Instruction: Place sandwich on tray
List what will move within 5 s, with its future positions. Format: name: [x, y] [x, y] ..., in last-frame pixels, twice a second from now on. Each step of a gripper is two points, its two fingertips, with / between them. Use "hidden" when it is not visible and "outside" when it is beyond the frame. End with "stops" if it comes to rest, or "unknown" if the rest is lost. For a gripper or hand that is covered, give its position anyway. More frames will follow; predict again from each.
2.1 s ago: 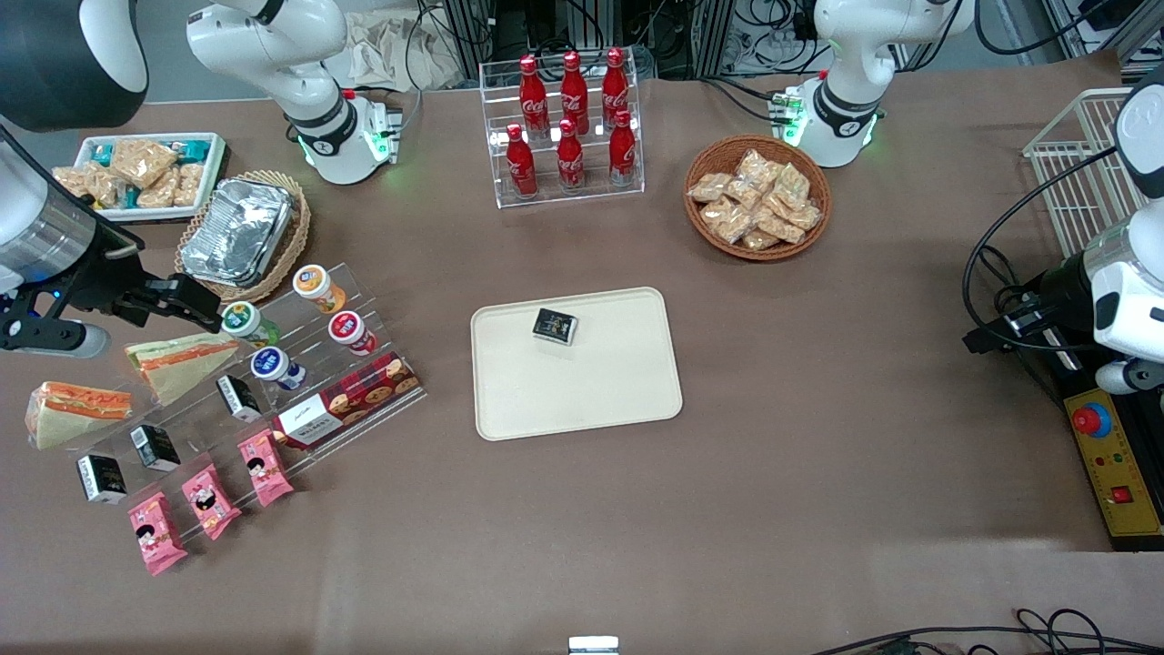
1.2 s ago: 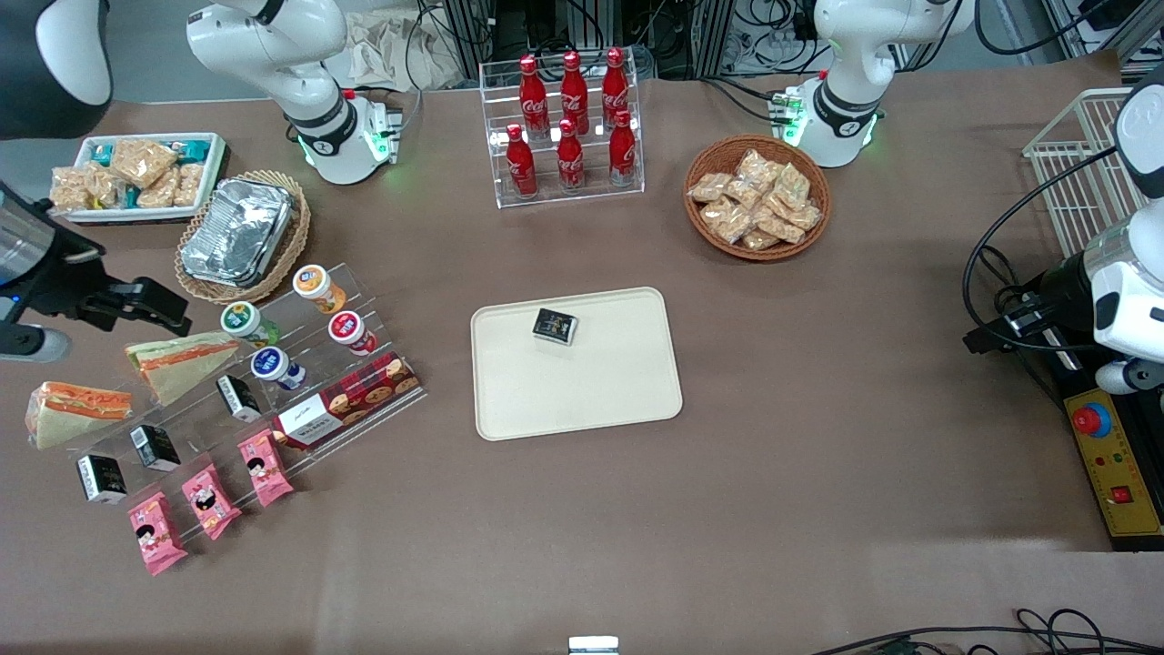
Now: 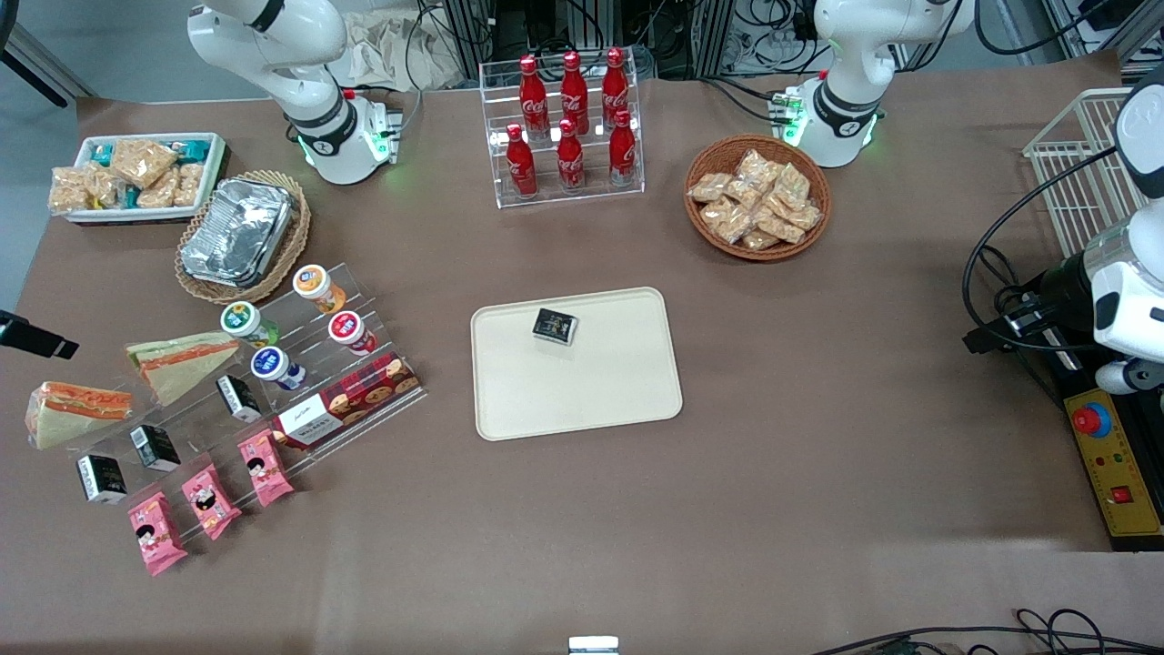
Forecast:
wrapped triangular sandwich: [76, 411] [76, 411] [76, 411] [76, 411] [76, 411] [76, 411] [76, 410] [74, 408] [73, 406] [68, 403] [58, 393]
gripper: [20, 328]/[73, 351] [28, 324]/[62, 362] [27, 323]/[58, 364] [3, 353]/[34, 396] [7, 374]/[40, 415] [15, 376]/[46, 417] [31, 376]/[55, 418] [59, 385]/[80, 425] [58, 386]/[78, 422] [65, 395]/[75, 411] [54, 396]/[60, 405]

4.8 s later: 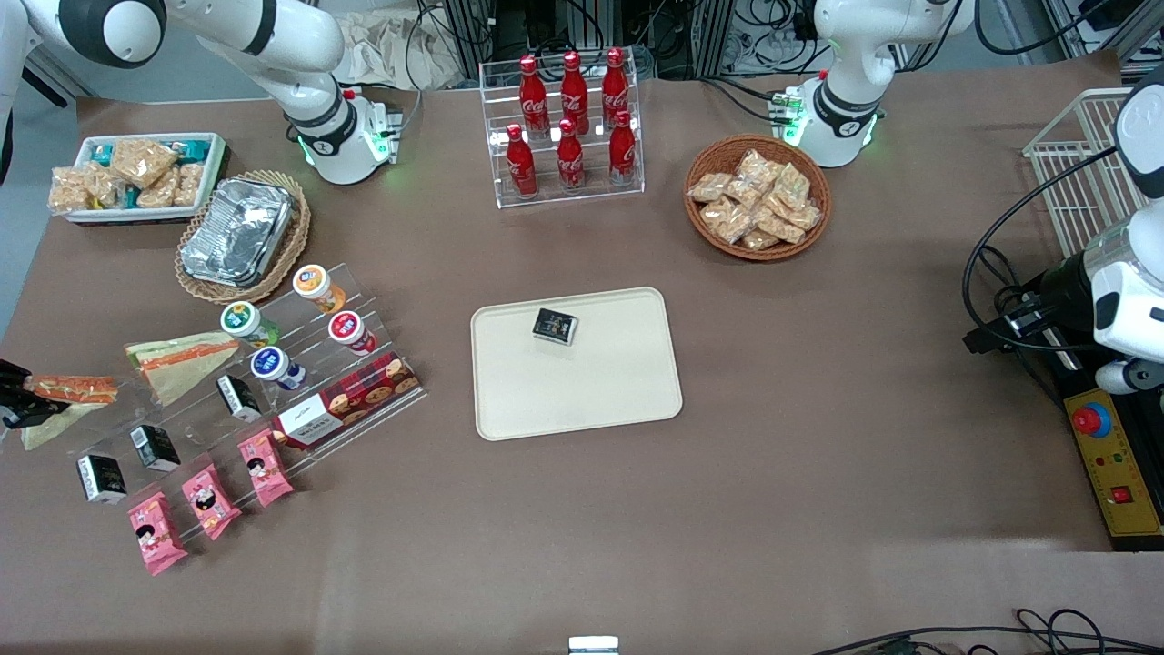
wrapped triangular sandwich: [62, 402] [49, 372] [119, 336] [283, 335] [425, 359] [508, 383] [538, 398] [555, 397] stops
gripper: [61, 399]/[67, 408] [49, 372]/[55, 379] [107, 335]/[114, 344] [281, 334]/[286, 346] [427, 359]/[430, 371] [514, 380]/[516, 390] [541, 394]/[543, 404] [561, 388]/[563, 406] [558, 380]/[561, 414] [558, 378]/[561, 424] [524, 386]/[526, 437]

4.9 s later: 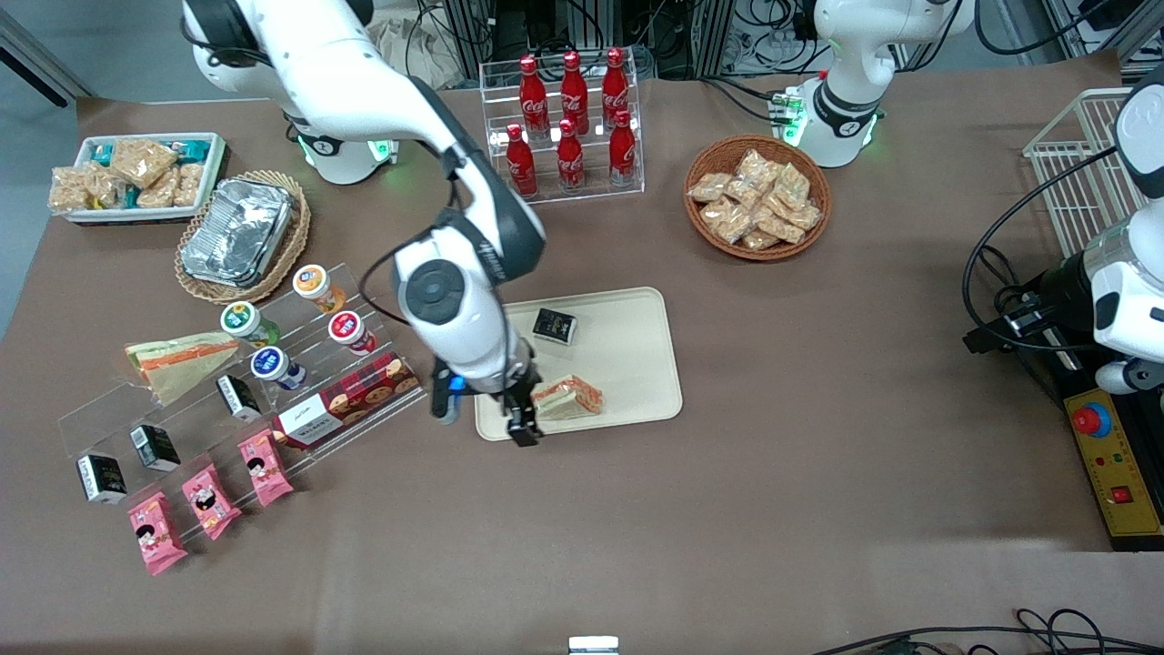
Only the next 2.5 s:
gripper: [538, 386]/[539, 436] [425, 363]/[450, 412] [296, 341]/[341, 372] [196, 338]/[254, 352] [80, 350]/[151, 350] [42, 347]/[115, 350]

